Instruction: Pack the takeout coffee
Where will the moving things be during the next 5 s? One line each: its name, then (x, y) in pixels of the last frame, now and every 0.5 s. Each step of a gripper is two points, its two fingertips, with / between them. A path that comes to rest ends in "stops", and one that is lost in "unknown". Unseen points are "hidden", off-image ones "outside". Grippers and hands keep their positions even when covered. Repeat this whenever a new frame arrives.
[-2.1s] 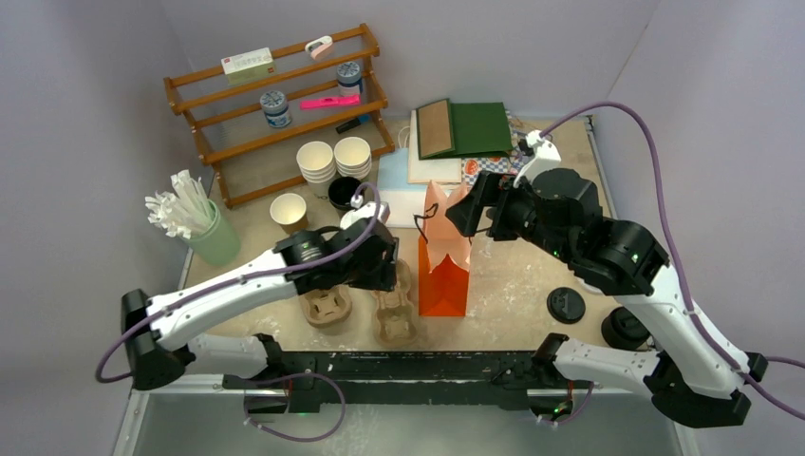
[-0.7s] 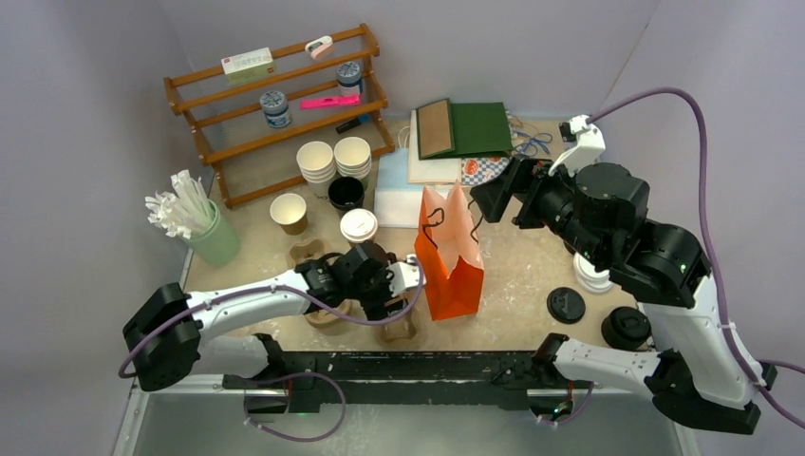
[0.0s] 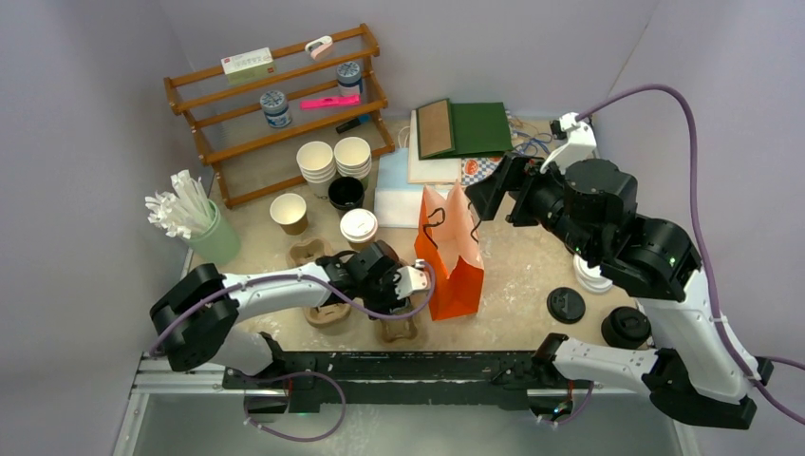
cardboard cup carrier: (395, 300) (397, 287) (389, 236) (417, 202) (463, 182) (463, 202) (462, 211) (476, 189) (465, 205) (444, 206) (447, 215)
left gripper: (390, 309)/(395, 296) (386, 292)/(390, 283) (374, 249)/(380, 240) (404, 217)/(410, 210) (451, 198)/(457, 191) (453, 212)/(457, 205) (454, 216)/(458, 210) (470, 197)/(472, 191) (460, 214)/(462, 208) (438, 212)/(440, 206) (440, 217)/(443, 211)
right gripper: (467, 191)/(485, 220) (472, 195)/(489, 224) (461, 206)/(476, 229) (474, 217)/(483, 232) (496, 225)/(501, 234) (497, 216)/(501, 228) (497, 210)/(499, 223) stops

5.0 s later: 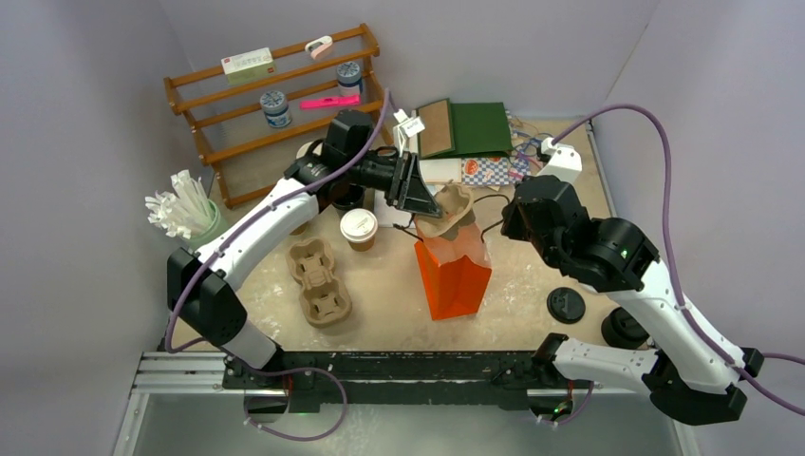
orange paper bag: (453, 257) (450, 256) (450, 255) (450, 254) (455, 252) (455, 248) (450, 248) (449, 247) (451, 245) (451, 242) (444, 240)
cardboard cup carrier: (447, 214) (453, 224) (451, 230) (458, 227) (458, 222) (457, 230) (453, 232) (452, 235) (453, 238) (452, 240) (445, 244)
left gripper: (439, 217)/(443, 210) (448, 225)/(451, 219) (445, 234)/(449, 227) (451, 230)/(456, 223) (448, 225)/(454, 220) (443, 232)/(450, 228) (437, 234)/(445, 231) (435, 239)/(443, 235) (434, 243)/(442, 238) (434, 247)/(442, 242) (429, 251)/(438, 246)

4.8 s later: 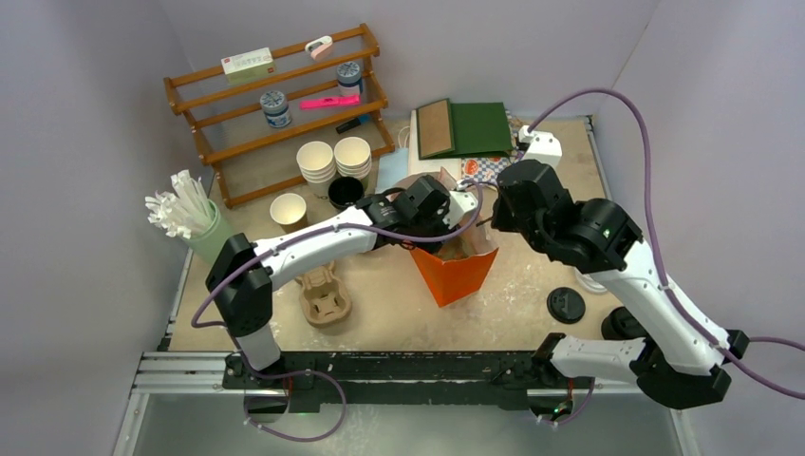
orange paper bag: (447, 239) (440, 240) (439, 243) (438, 244) (441, 246) (443, 248) (445, 249) (450, 251) (464, 255) stops
cardboard cup carrier: (448, 242) (440, 247) (438, 251) (438, 252) (440, 255) (442, 258) (445, 261) (450, 264) (463, 265) stops
left gripper: (431, 249)/(440, 244) (424, 255)/(433, 250) (423, 258)/(431, 253) (423, 259)/(431, 254) (426, 262)/(435, 257) (431, 267)/(439, 262) (436, 272)/(445, 267) (442, 276)/(454, 269) (449, 272)/(475, 259) (449, 255)/(486, 227) (433, 239)/(453, 190)
right gripper: (493, 213)/(494, 220) (499, 211)/(501, 218) (504, 205)/(506, 213) stops

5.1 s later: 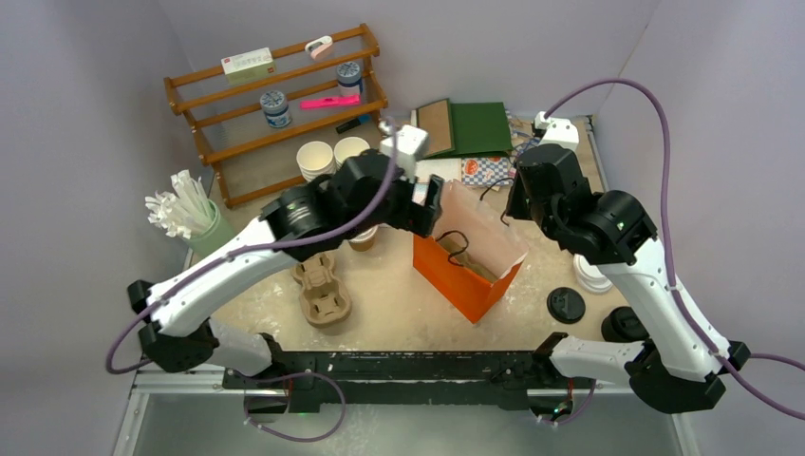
orange paper bag: (467, 251) (467, 251) (467, 251) (467, 251) (467, 251) (467, 251) (467, 251) (467, 251) (460, 232) (454, 227) (455, 235)
cardboard cup carrier: (465, 261) (465, 261) (465, 261) (465, 261) (465, 261) (465, 261) (465, 261) (465, 261) (460, 243) (450, 231) (446, 244)
left gripper: (426, 236)/(440, 180) (392, 206)/(409, 188) (380, 203)/(399, 190) (358, 204)/(379, 189) (352, 219)/(377, 203) (371, 243)/(401, 221) (397, 251)/(425, 224) (416, 241)/(433, 225) (414, 219)/(421, 213) (414, 210)/(419, 205) (427, 202)/(434, 199)
right gripper: (507, 208)/(508, 215) (505, 209)/(506, 216) (505, 212)/(506, 221) (499, 214)/(502, 223) (499, 214)/(502, 223) (499, 213)/(501, 222) (498, 212)/(501, 221) (498, 212)/(501, 220) (499, 206)/(503, 215) (497, 224)/(502, 232) (492, 229)/(497, 237)

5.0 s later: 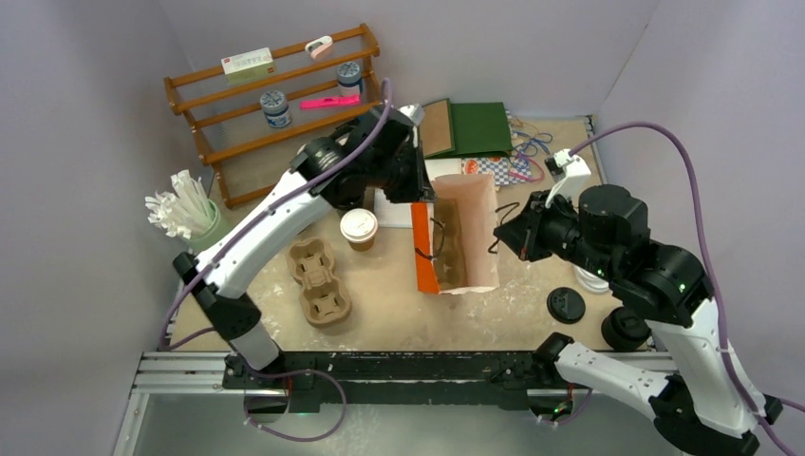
orange paper bag: (455, 234) (458, 251) (458, 259) (454, 255) (450, 251) stops
cardboard cup carrier: (445, 243) (449, 261) stops
left gripper: (428, 202)/(434, 198) (423, 215)/(429, 210) (416, 220)/(422, 216) (412, 217)/(419, 214) (409, 215)/(415, 211) stops
right gripper: (493, 231)/(498, 238) (469, 211)/(475, 218) (443, 197)/(450, 205) (443, 205)/(450, 213) (443, 214)/(449, 222) (442, 226)/(449, 234) (440, 251)/(448, 256) (438, 258)/(446, 263) (435, 261)/(442, 266) stops

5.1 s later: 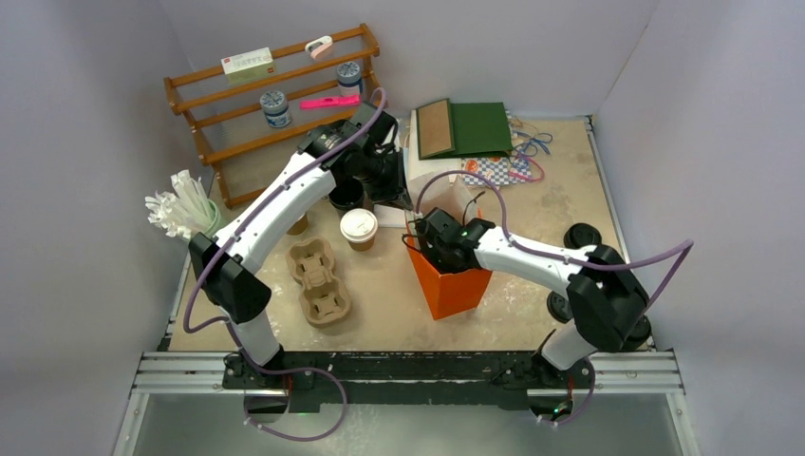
orange paper bag: (449, 249) (449, 249) (449, 249) (449, 249) (448, 249) (448, 248) (450, 248) (449, 245) (444, 237) (457, 230) (470, 223)
cardboard cup carrier: (448, 266) (448, 266) (448, 267) (448, 267) (447, 267) (446, 267) (445, 267) (446, 262) (451, 248) (461, 242) (470, 236)
left gripper: (407, 210)/(414, 207) (407, 211)/(414, 207) (407, 211)/(414, 208) (408, 212)/(414, 208) (409, 211)/(415, 207) (410, 210)/(416, 207) (411, 210)/(418, 207) (411, 209)/(418, 205) (412, 202)/(420, 197) (416, 193)/(433, 189) (420, 184)/(446, 180)
right gripper: (436, 265)/(444, 270) (437, 266)/(445, 270) (438, 267)/(445, 271) (437, 267)/(445, 271) (436, 264)/(444, 269) (437, 251)/(445, 257) (441, 223)/(449, 231) (451, 198)/(463, 205) (461, 215)/(483, 212) (477, 203)/(492, 203) (493, 190)/(502, 194)

